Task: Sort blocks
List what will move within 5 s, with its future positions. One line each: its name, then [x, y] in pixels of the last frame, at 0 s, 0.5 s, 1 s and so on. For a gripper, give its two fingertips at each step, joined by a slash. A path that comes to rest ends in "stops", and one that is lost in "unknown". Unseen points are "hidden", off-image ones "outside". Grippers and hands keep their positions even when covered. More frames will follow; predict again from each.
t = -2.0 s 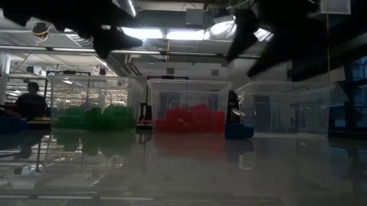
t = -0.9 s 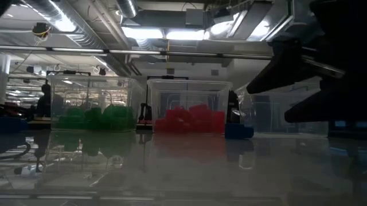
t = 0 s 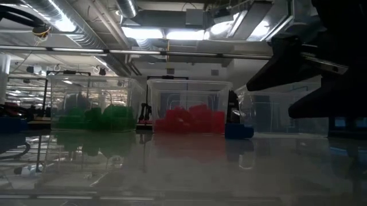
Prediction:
red block: hidden hidden hidden hidden hidden [151, 90] [160, 85] [176, 77] [187, 85] [195, 101] [200, 112]
robot's left gripper: outside outside outside outside outside [137, 104]/[139, 104] [192, 73]/[195, 72] [187, 67]/[191, 66] [183, 62]/[190, 60] [143, 33]/[143, 21] [6, 42]/outside
robot's right gripper: [286, 105]/[247, 82] [286, 106]/[247, 82] [286, 105]/[247, 82] [286, 105]/[247, 82] [286, 105]/[247, 82] [287, 115]/[247, 89] [289, 148]/[249, 113] [277, 143]/[246, 107] [276, 143]/[245, 106] [250, 131]/[232, 98] [239, 123]/[226, 94]

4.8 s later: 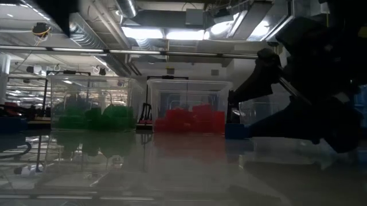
red block: hidden hidden hidden hidden hidden hidden hidden [151, 48] [166, 63] [165, 97] [163, 110]
robot's left gripper: [76, 37]/[67, 17] outside outside outside outside outside outside [155, 55]/[159, 49] [170, 62]/[174, 60] [166, 69]/[174, 67] [165, 48]/[168, 41]
robot's right gripper: [242, 128]/[228, 97] [241, 122]/[225, 93] [241, 120]/[225, 94] [241, 120]/[225, 94] [241, 120]/[225, 94] [241, 119]/[225, 94] [247, 122]/[226, 96] [255, 129]/[228, 102] [255, 138]/[228, 106] [252, 138]/[228, 105] [252, 139]/[228, 105]

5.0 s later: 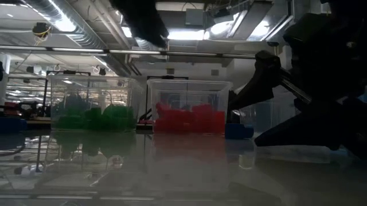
red block: hidden hidden hidden hidden hidden hidden hidden [141, 41] [169, 56] [176, 98] [174, 109]
robot's left gripper: [165, 48]/[168, 41] [25, 16]/outside outside outside outside outside outside [123, 41]/[123, 29] [193, 56]/[197, 55] [175, 68]/[181, 68] [170, 43]/[176, 38]
robot's right gripper: [252, 139]/[228, 105] [260, 143]/[230, 110] [268, 131]/[230, 106] [274, 122]/[234, 97] [274, 121]/[234, 97] [273, 121]/[233, 97] [271, 120]/[233, 96] [271, 121]/[233, 96] [275, 134]/[236, 105] [240, 125]/[224, 88] [237, 74]/[227, 50]

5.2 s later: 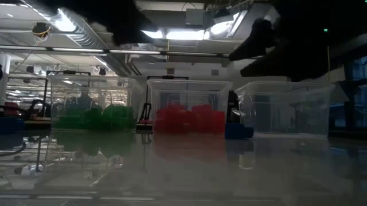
blue block: [239, 132] [239, 132] [239, 132] [239, 132] [239, 132] [239, 132] [242, 124] [253, 83] [272, 56] [280, 69] [287, 93]
robot's left gripper: [155, 42]/[158, 33] [130, 59]/[129, 45] [130, 60]/[128, 47] [129, 62]/[128, 49] [129, 61]/[128, 48] stops
robot's right gripper: [239, 69]/[228, 55] [234, 72]/[222, 59] [224, 84]/[218, 69] [229, 105]/[225, 95] [231, 131]/[229, 119] [231, 132]/[229, 121] [230, 138]/[229, 131] [240, 93]/[237, 91] [265, 57]/[269, 53] [272, 74]/[276, 69] [276, 77]/[279, 69]

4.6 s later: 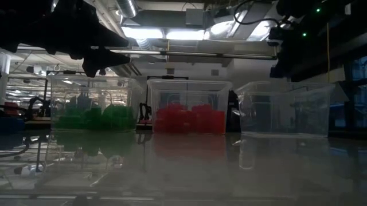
blue block: [281, 72] [289, 98] [297, 124] [298, 129] stops
blue block: hidden hidden hidden hidden hidden hidden hidden hidden hidden [278, 53] [266, 87]
robot's right gripper: [273, 75]/[276, 69] [276, 77]/[278, 71] [297, 55]/[279, 61] outside/[339, 71] outside outside outside outside [333, 70]/[309, 66] [277, 61]/[271, 52] [272, 71]/[263, 62]

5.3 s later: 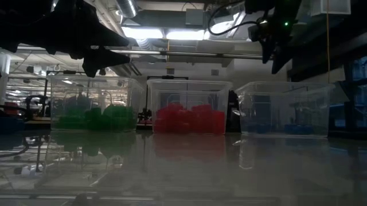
blue block: [9, 125] [9, 125] [9, 125] [9, 125] [10, 125] [15, 126] [46, 127] [65, 128] stops
robot's left gripper: [130, 60]/[129, 45] [132, 58]/[132, 45] [136, 56]/[138, 51] [65, 89]/[67, 93] [18, 104]/[15, 106] outside [47, 118]/[47, 118] [89, 102]/[88, 102] [91, 106]/[80, 106] [87, 104]/[74, 105] [83, 120]/[70, 123]
robot's right gripper: [273, 72]/[264, 61] [268, 54]/[251, 46] [270, 75]/[245, 61] [272, 109]/[250, 86] [269, 118]/[247, 93] [269, 118]/[247, 92] [268, 116]/[247, 91] [268, 117]/[247, 91] [271, 118]/[247, 92] stops

